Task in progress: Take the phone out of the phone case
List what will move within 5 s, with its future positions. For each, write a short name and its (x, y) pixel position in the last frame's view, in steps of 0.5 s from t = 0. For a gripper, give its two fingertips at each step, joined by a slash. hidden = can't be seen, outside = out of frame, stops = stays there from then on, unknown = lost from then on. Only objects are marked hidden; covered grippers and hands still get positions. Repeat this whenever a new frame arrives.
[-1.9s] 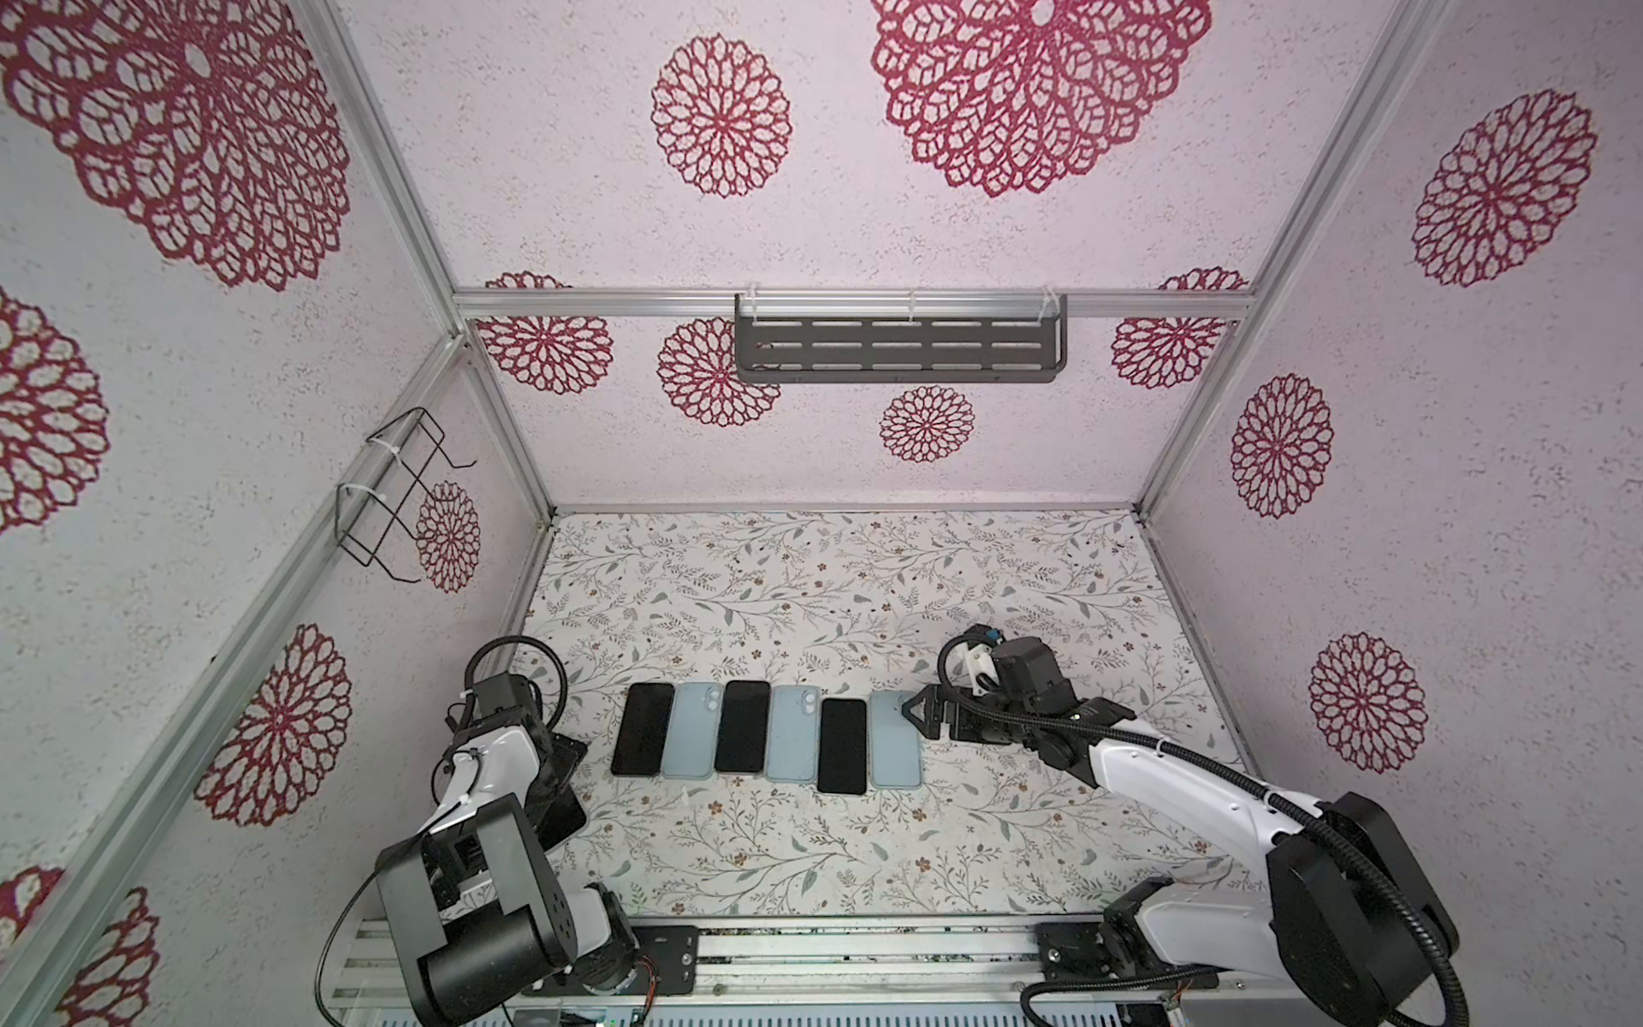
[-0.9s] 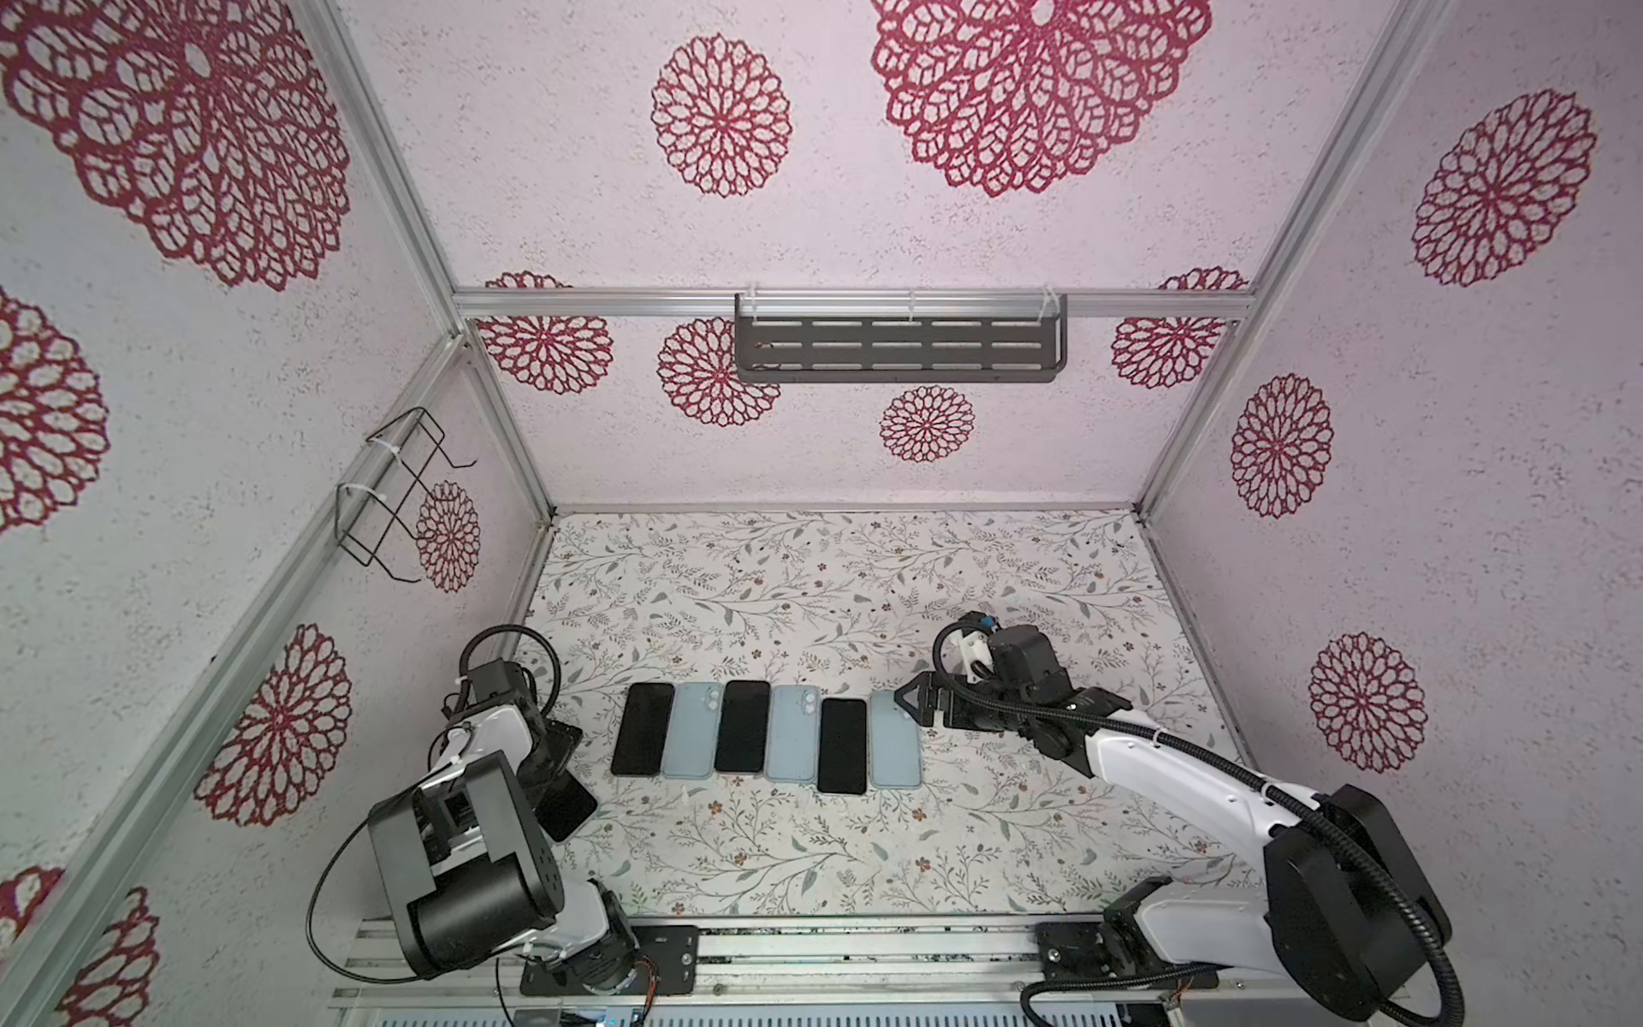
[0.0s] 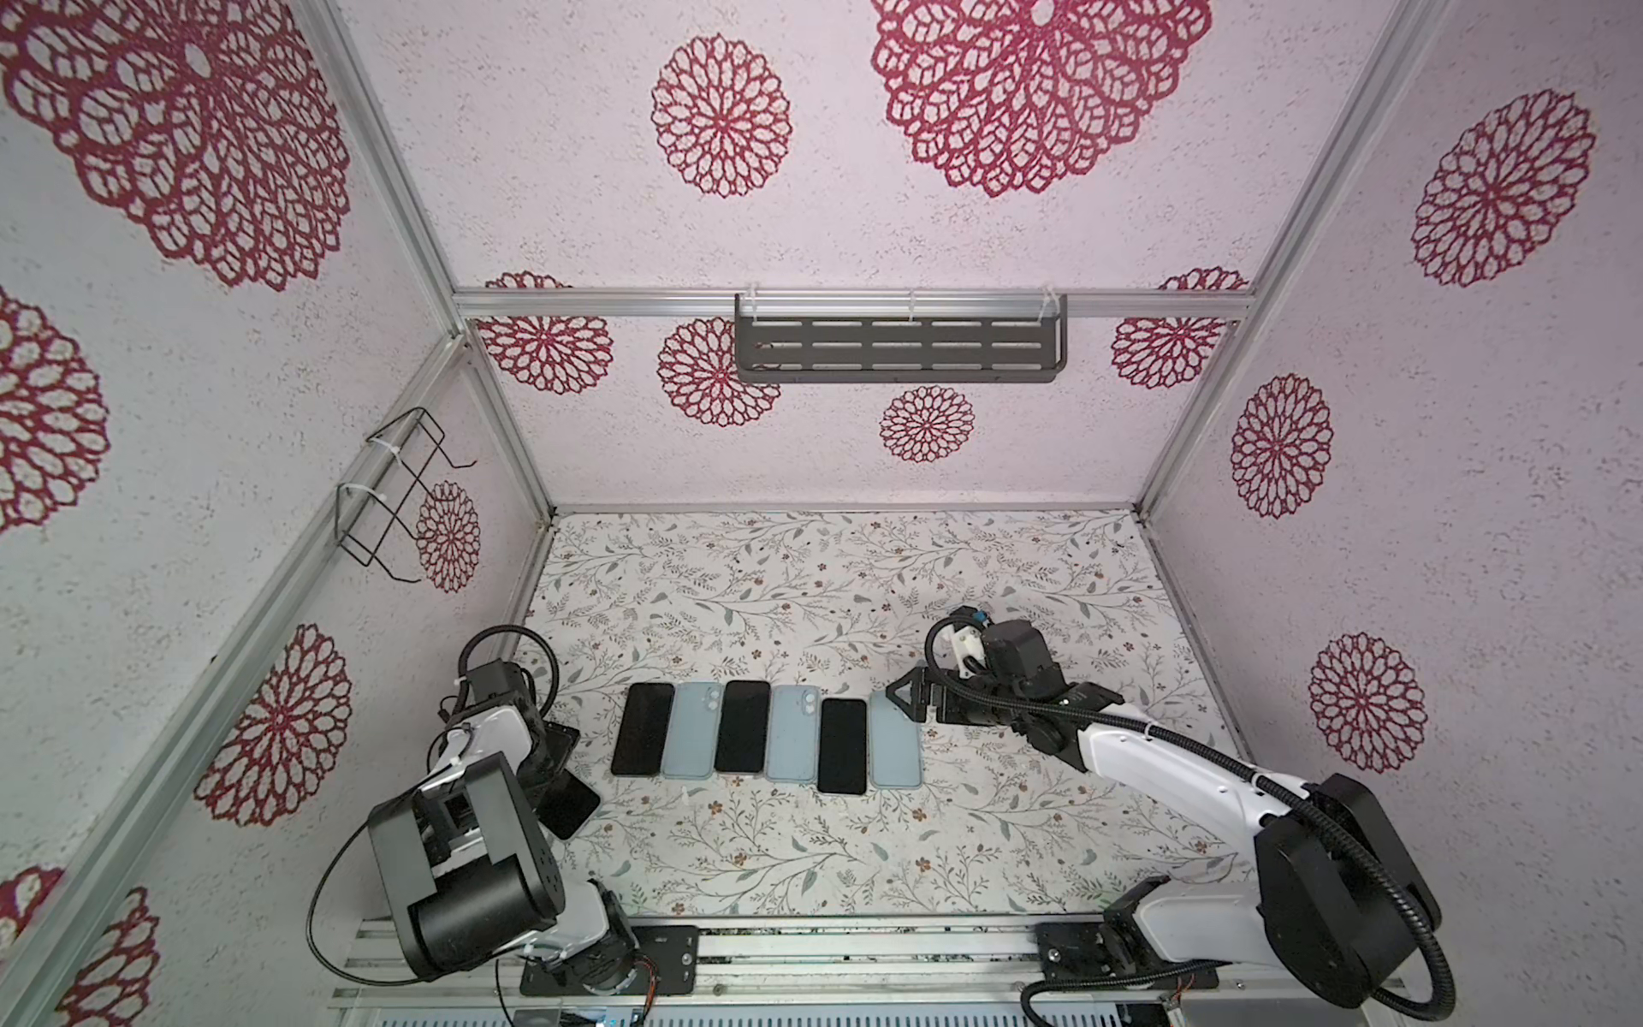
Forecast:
black phone: (562, 801) (572, 793) (572, 793) (572, 793) (573, 794) (579, 796) (581, 785) (613, 760) (663, 743) (713, 725) (735, 712)
light blue phone case: (562, 801) (572, 793) (572, 793) (572, 793) (573, 794) (579, 796) (581, 785) (613, 760) (663, 743) (713, 725) (735, 712)
robot's left gripper: (532, 818)/(562, 758) (541, 813)/(564, 765) (541, 822)/(570, 756) (539, 821)/(571, 758) (538, 818)/(567, 761) (545, 820)/(570, 766) (544, 807)/(568, 752) (586, 769)/(612, 718) (651, 729)/(683, 685) (684, 722)/(719, 682) (708, 712)/(743, 674)
robot's right gripper: (887, 692)/(934, 697) (861, 703)/(905, 702) (856, 711)/(899, 709) (853, 714)/(896, 713) (849, 709)/(892, 707) (839, 718)/(882, 714) (790, 741)/(832, 732) (737, 748)/(775, 741) (718, 747)/(749, 738) (721, 732)/(746, 728) (739, 719)/(742, 719)

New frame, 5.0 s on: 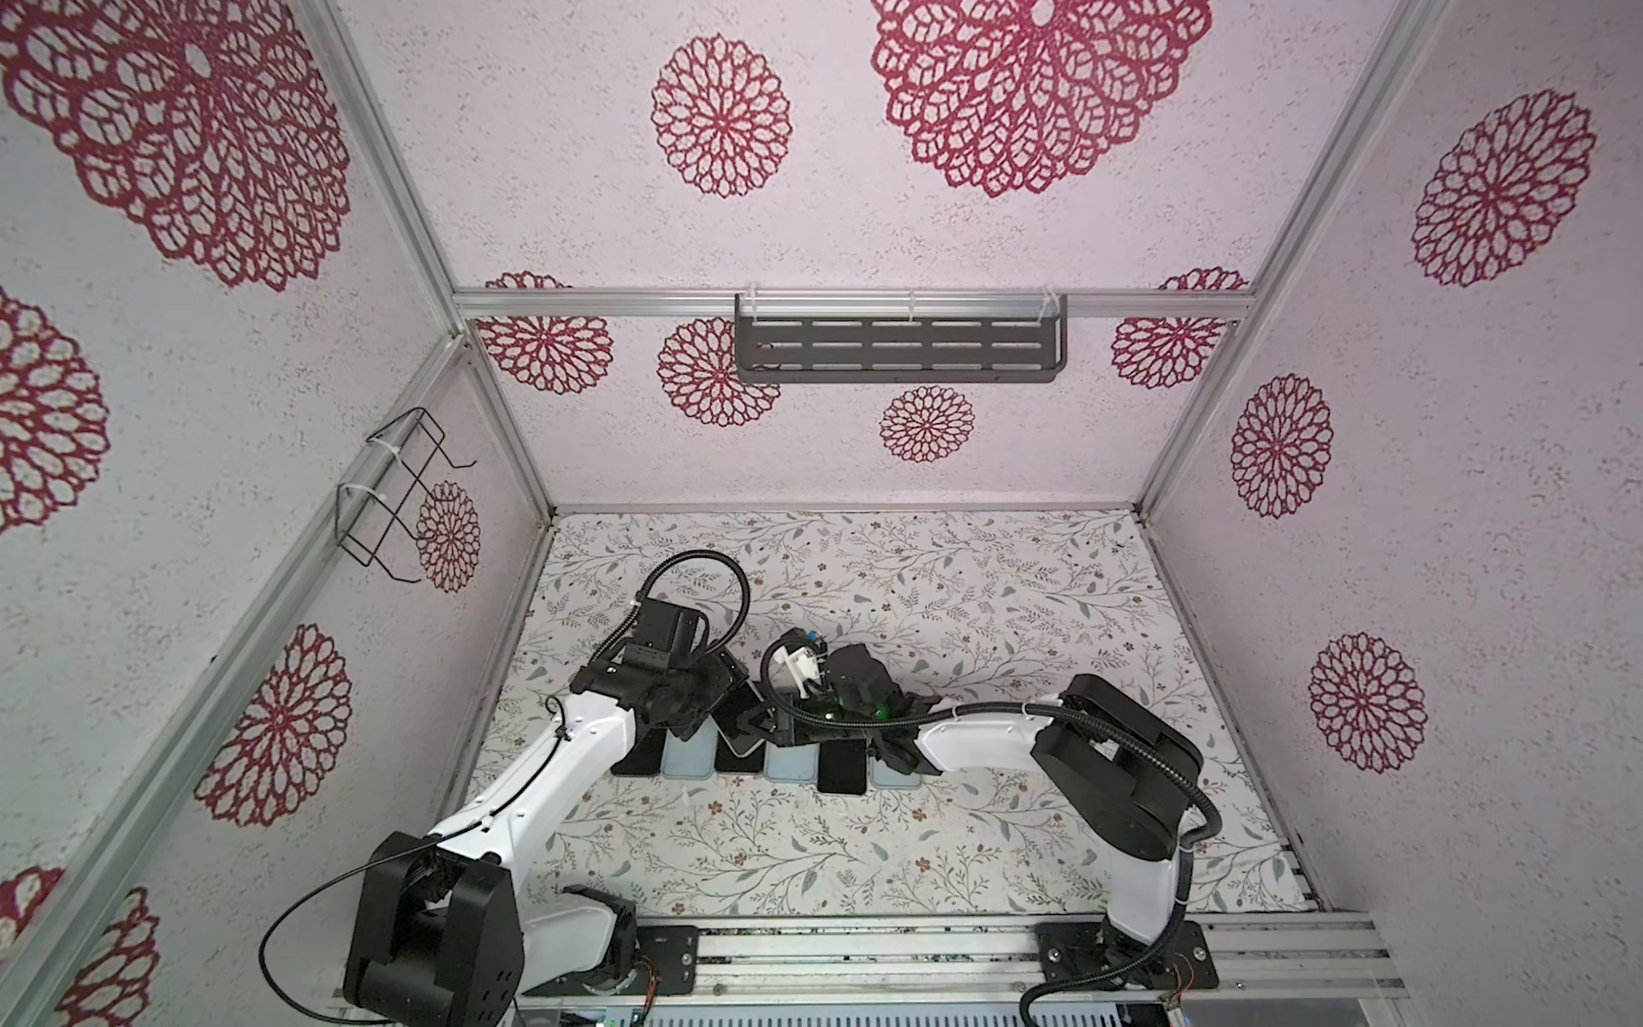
black phone: (737, 711) (855, 655) (908, 616) (939, 596) (937, 605) (922, 589) (883, 532) stops
light blue phone case: (737, 711) (855, 657) (908, 617) (939, 596) (937, 605) (922, 589) (883, 532) stops
robot's left gripper: (710, 710)/(746, 673) (738, 628)/(780, 597) (875, 583)/(911, 586) (902, 596)/(918, 604) (917, 607)/(924, 612) (932, 611)/(932, 611) (892, 553)/(895, 553) (881, 525)/(884, 524) stops
robot's right gripper: (741, 718)/(744, 718) (864, 683)/(868, 683) (952, 627)/(954, 626) (943, 637)/(943, 635) (944, 639)/(944, 637) (944, 648)/(944, 646) (970, 645)/(969, 624) (943, 631)/(937, 609) (948, 597)/(941, 581) (943, 581)/(937, 572) (936, 578)/(934, 575)

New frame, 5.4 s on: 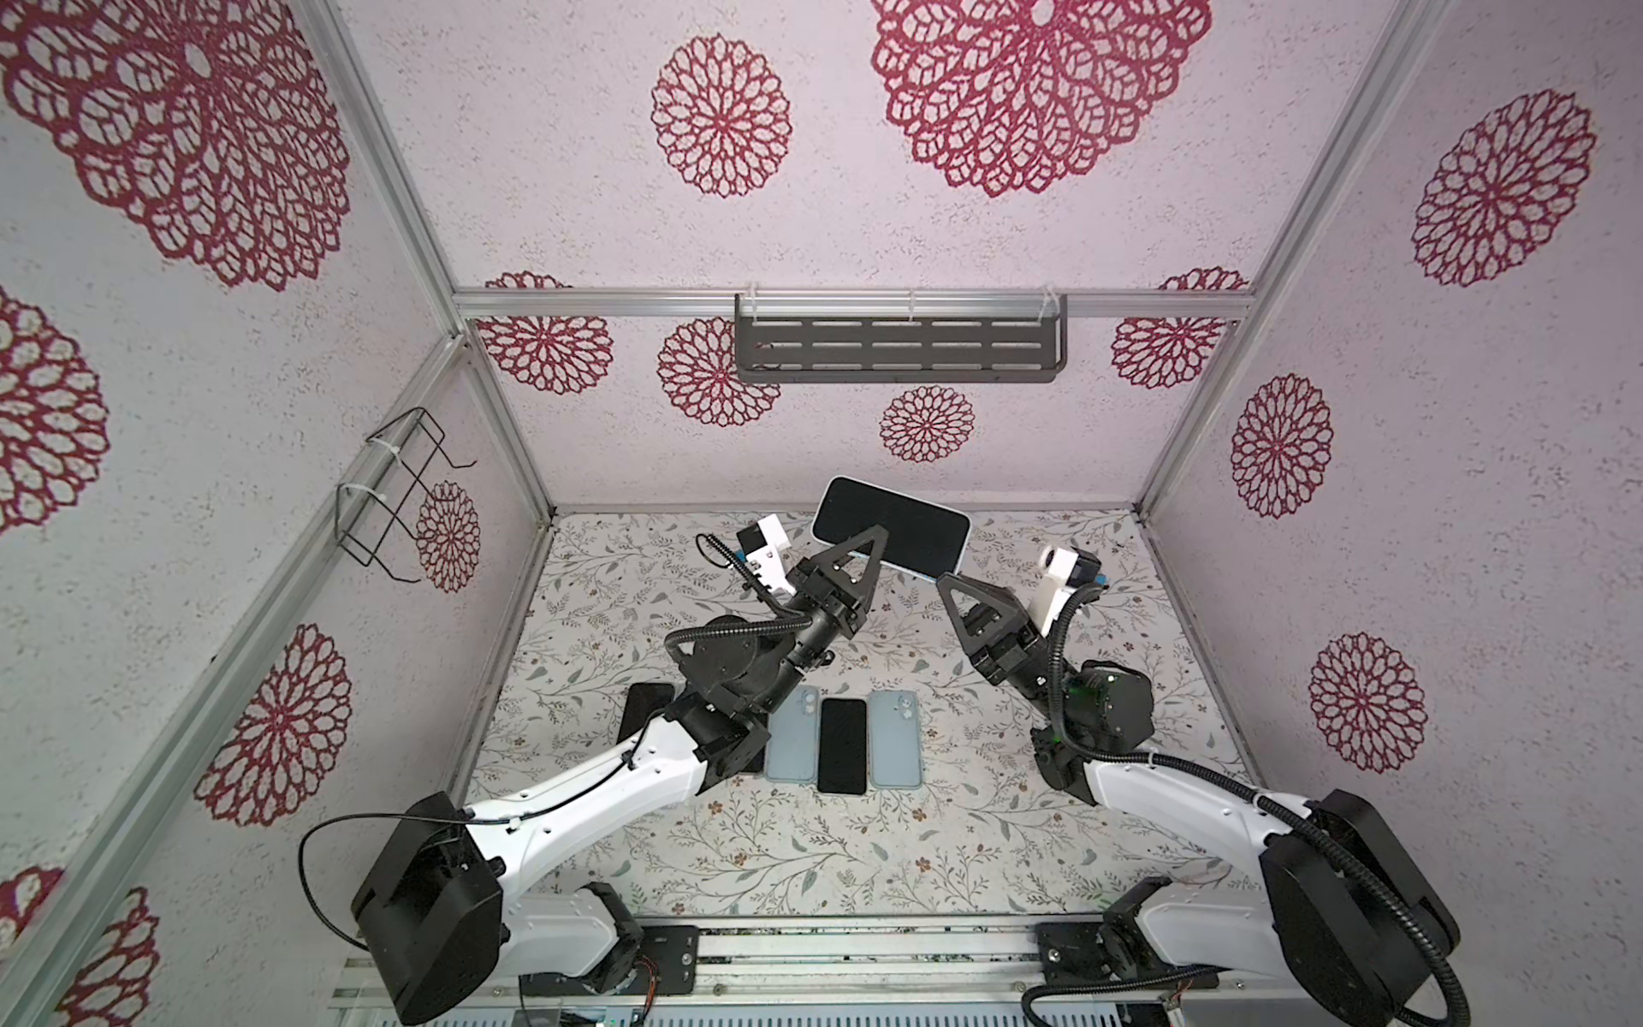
black phone: (891, 529) (906, 518) (883, 488) (890, 508) (895, 524) (893, 523) (891, 518) (882, 501) (873, 484) stops
light blue phone case: (891, 529) (906, 520) (883, 490) (890, 509) (895, 524) (893, 523) (891, 518) (882, 501) (873, 484) stops
robot's left gripper: (885, 536)/(884, 532) (910, 531)/(908, 526) (872, 490)/(871, 485) (876, 515)/(878, 515) (885, 522)/(886, 522) (884, 523)/(885, 523) (883, 519)/(884, 519) (875, 497)/(877, 498) (866, 485)/(869, 487) (860, 471)/(863, 474) (879, 496)/(879, 499)
robot's right gripper: (937, 582)/(936, 577) (960, 594)/(960, 587) (962, 626)/(971, 594) (957, 620)/(954, 579) (952, 601)/(943, 574) (951, 585)/(945, 572) (946, 580)/(942, 573) (936, 556)/(932, 551) (927, 548)/(923, 542) (920, 534)/(917, 526) (901, 547)/(897, 532)

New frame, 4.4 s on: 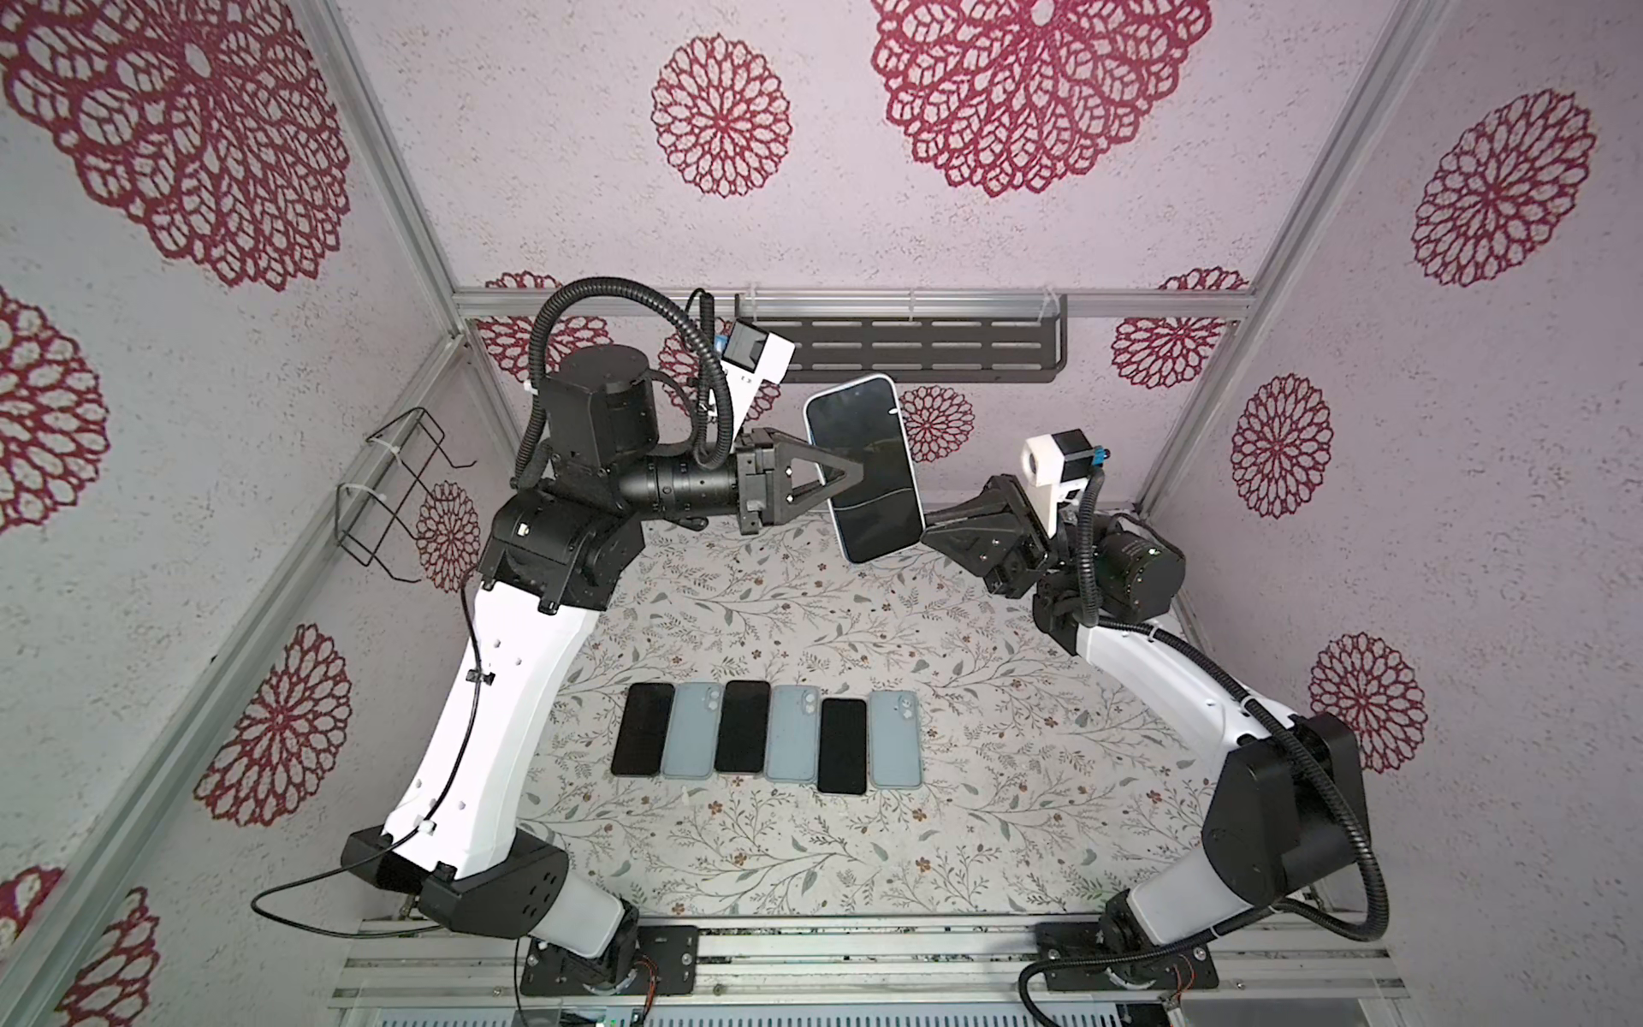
black phone: (865, 470) (869, 477) (879, 483) (911, 487) (938, 491) (940, 495) (943, 498) stops
light blue phone case: (865, 470) (869, 477) (879, 483) (911, 487) (938, 491) (940, 495) (943, 498) stops
robot's left gripper: (862, 473)/(864, 476) (877, 494)/(879, 496) (856, 476)/(859, 477) (901, 495)/(903, 491) (925, 490)/(927, 485) (933, 496)/(934, 492) (933, 496)/(934, 492) (938, 499)/(939, 495) stops
robot's right gripper: (920, 536)/(917, 529) (902, 535)/(901, 532) (960, 538)/(960, 504) (981, 581)/(989, 582) (982, 581)/(980, 584) (982, 573)/(976, 576) stops

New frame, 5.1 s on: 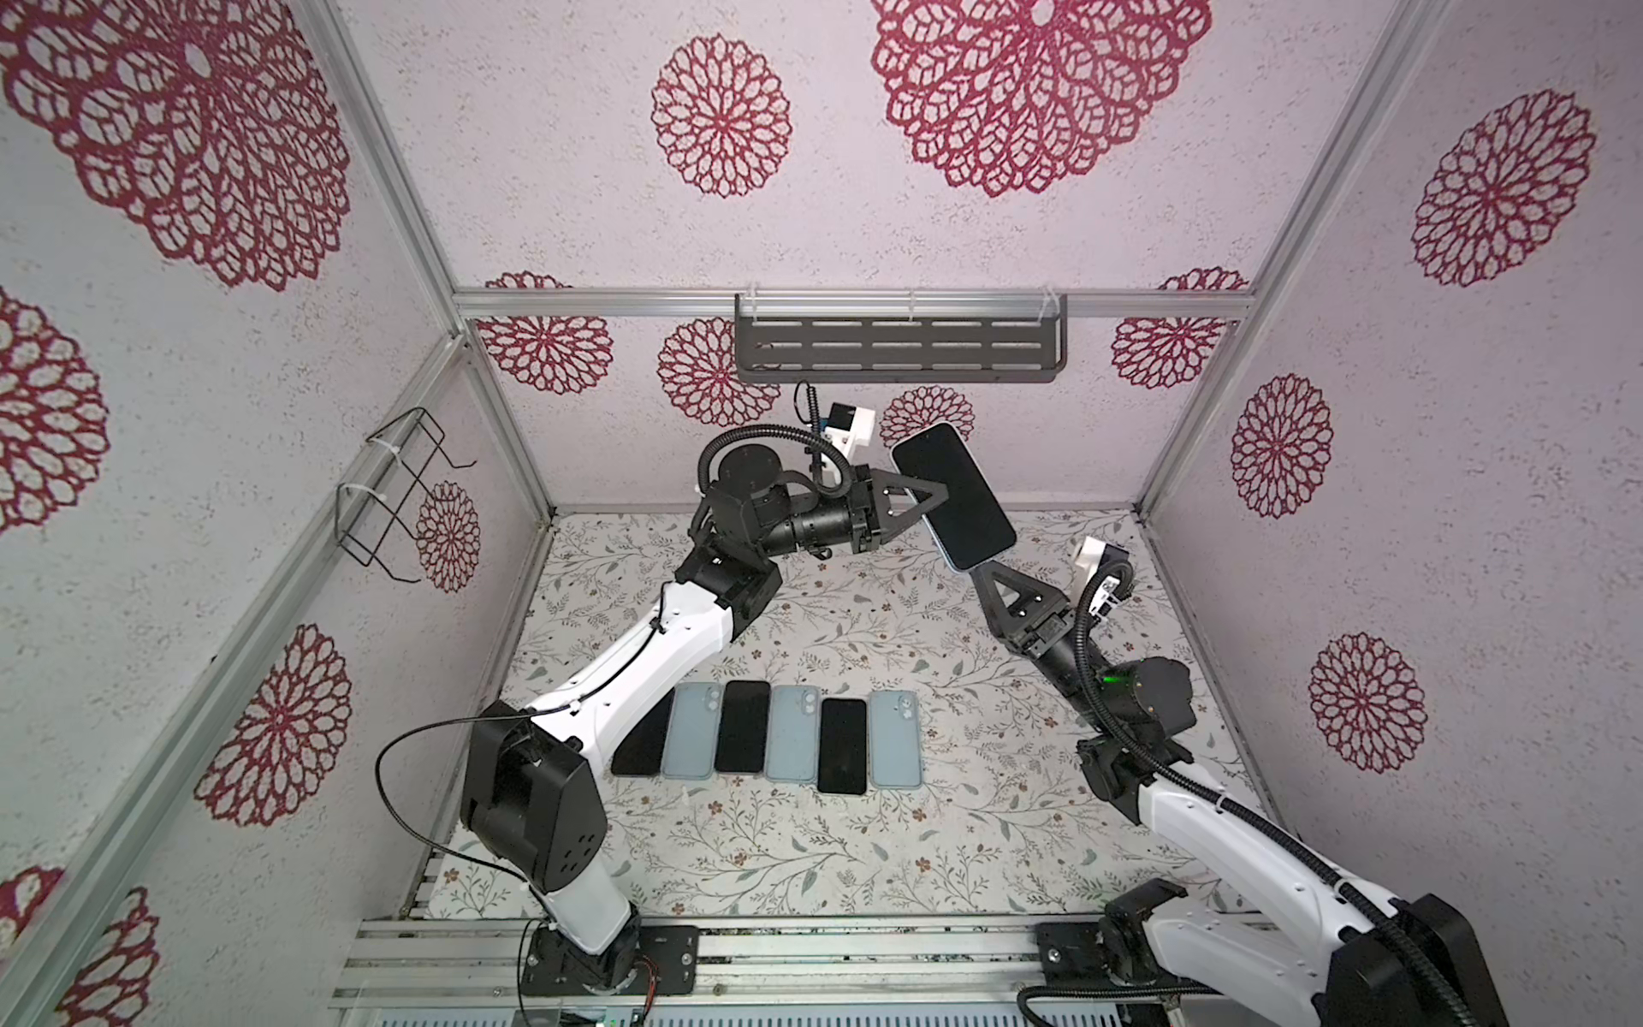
black phone: (955, 496) (955, 503) (976, 540) (989, 570) (988, 616) (987, 679) (996, 716) (999, 732) hidden hidden hidden
light blue phone case: (955, 498) (955, 506) (976, 543) (989, 573) (988, 618) (987, 683) (996, 721) (999, 737) hidden hidden hidden
robot's left gripper: (947, 500)/(948, 497) (949, 508)/(951, 505) (957, 520)/(959, 517) (978, 567)/(980, 564) (985, 604)/(988, 601) (971, 650)/(991, 631) (945, 648)/(981, 633) (969, 700)/(1016, 722) (981, 738)/(1018, 774) (986, 749)/(1018, 782) (995, 744)/(1016, 768)
robot's right gripper: (982, 562)/(974, 566) (988, 563)/(981, 566) (994, 572)/(988, 576) (1012, 567)/(1007, 570) (1014, 618)/(1013, 619) (1003, 690)/(1002, 692) (1016, 732)/(1016, 736) stops

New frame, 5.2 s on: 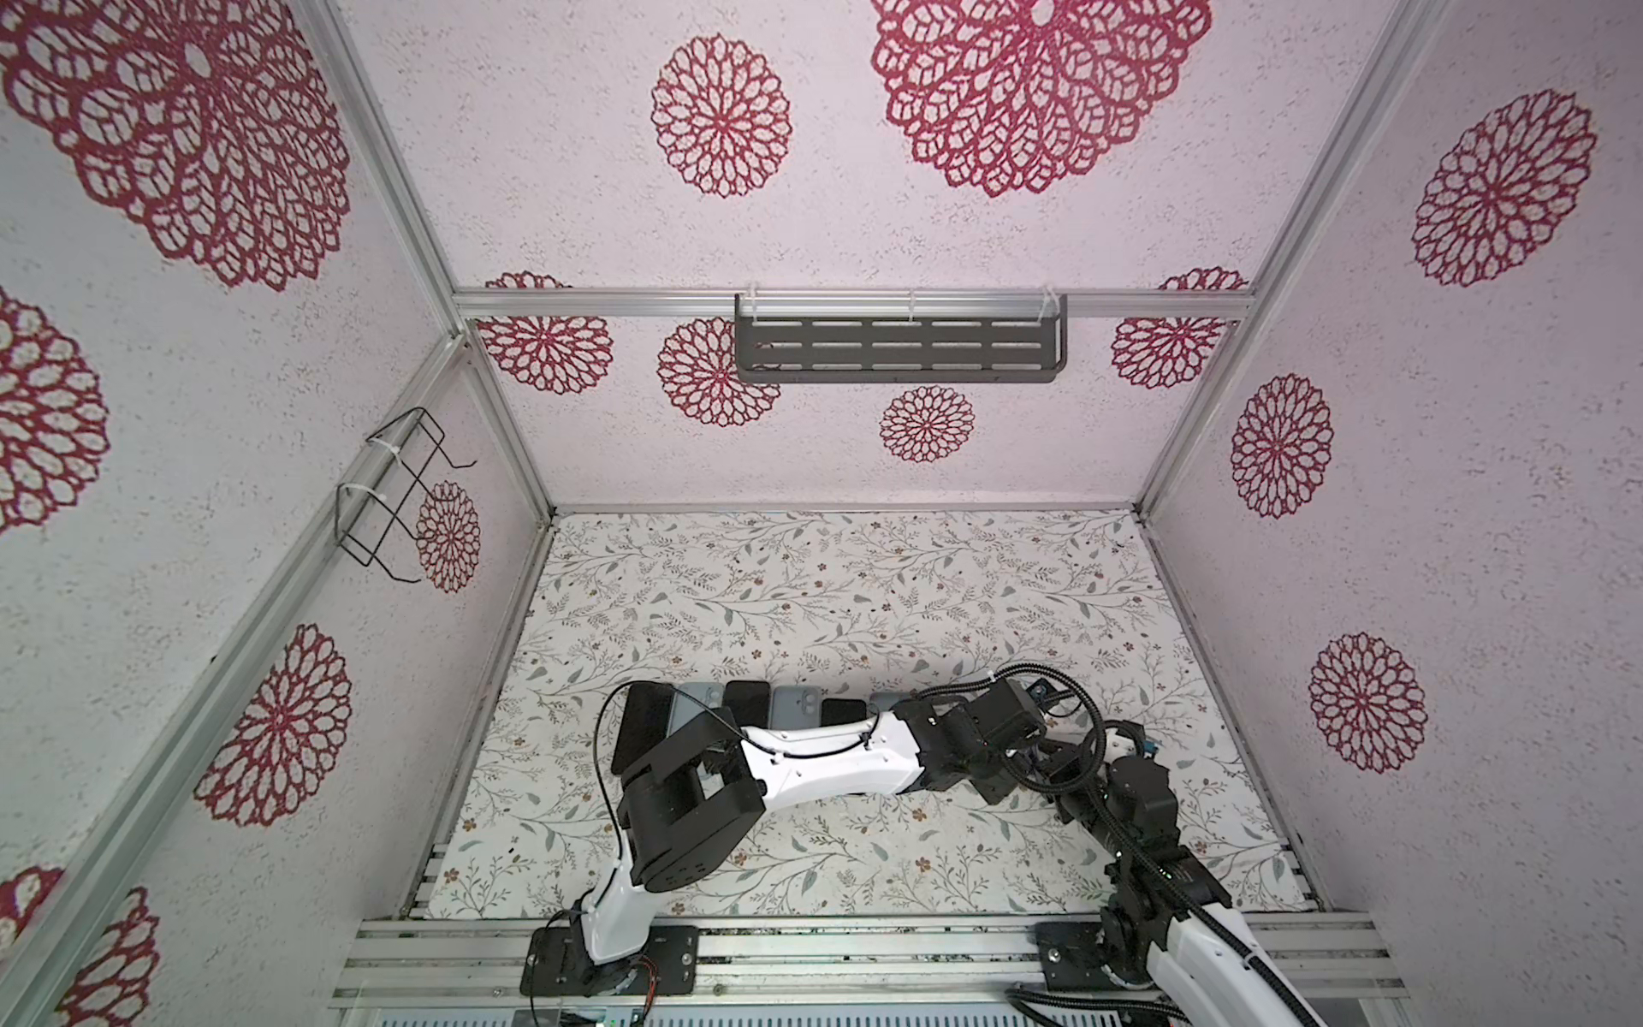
light blue phone case: hidden hidden (1024, 703) (1020, 718) (1021, 733) (1029, 739) (1026, 737) (1018, 730) (1003, 735) stops
robot's left gripper: (996, 743)/(1015, 763) (1000, 739)/(1008, 748) (984, 710)/(989, 716) (964, 725)/(968, 731) (965, 738)/(968, 744) (970, 745)/(977, 765) (965, 737)/(983, 780) (883, 708)/(932, 752) (797, 687)/(866, 713) (750, 674)/(822, 687) (723, 668)/(798, 675)
robot's right gripper: (1022, 738)/(1023, 742) (1026, 732)/(1027, 736) (1024, 747)/(1026, 751) (1036, 742)/(1039, 746) (1042, 747)/(1045, 751) (1047, 757)/(1050, 761) (1045, 759)/(1048, 763) (1041, 744)/(1044, 747) (1017, 742)/(1021, 745) stops

